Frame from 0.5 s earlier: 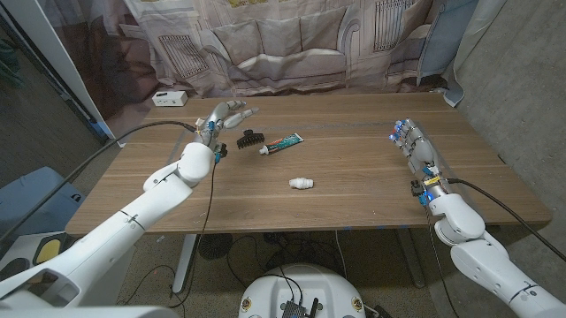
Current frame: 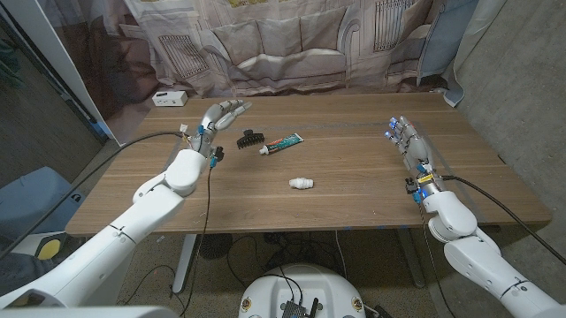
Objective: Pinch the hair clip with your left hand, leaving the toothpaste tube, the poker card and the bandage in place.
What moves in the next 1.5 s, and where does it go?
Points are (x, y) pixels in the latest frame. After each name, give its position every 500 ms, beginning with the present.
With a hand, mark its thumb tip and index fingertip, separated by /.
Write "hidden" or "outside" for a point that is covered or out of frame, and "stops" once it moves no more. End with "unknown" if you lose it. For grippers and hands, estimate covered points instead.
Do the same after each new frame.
right robot hand: (393, 121)/(402, 117) (386, 114)/(394, 110) (382, 116)/(390, 112) (379, 117)/(387, 112)

